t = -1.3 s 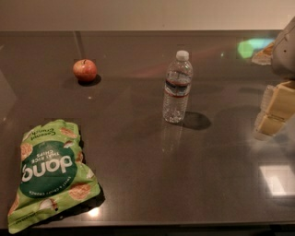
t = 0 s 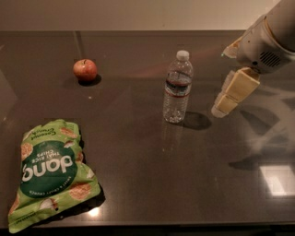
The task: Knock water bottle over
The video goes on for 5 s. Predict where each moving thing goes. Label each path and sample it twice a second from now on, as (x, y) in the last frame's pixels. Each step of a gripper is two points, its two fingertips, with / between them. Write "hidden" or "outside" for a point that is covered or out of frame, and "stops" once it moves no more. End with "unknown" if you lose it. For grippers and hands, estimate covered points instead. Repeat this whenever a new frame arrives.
clear plastic water bottle: (177, 88) (177, 88) (177, 88) (177, 88) (177, 88) (184, 83) (199, 82) (219, 85) (224, 96) (223, 107) (222, 108)
robot gripper: (216, 115)/(224, 53) (195, 110)/(207, 55) (177, 107)/(192, 57) (171, 102)/(188, 58) (169, 90)/(181, 69) (176, 82)/(187, 64) (190, 79)/(197, 62) (208, 84)/(210, 65) (214, 97)/(212, 76) (212, 110)/(209, 88) (209, 114)/(205, 92)

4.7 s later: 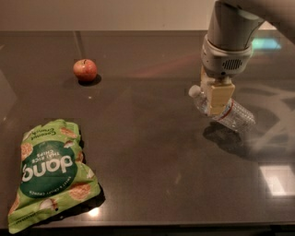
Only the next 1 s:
clear plastic water bottle: (223, 110) (219, 108) (212, 106)
robot gripper: (212, 115)/(208, 92) (210, 116)/(204, 89) (212, 124)/(200, 81)

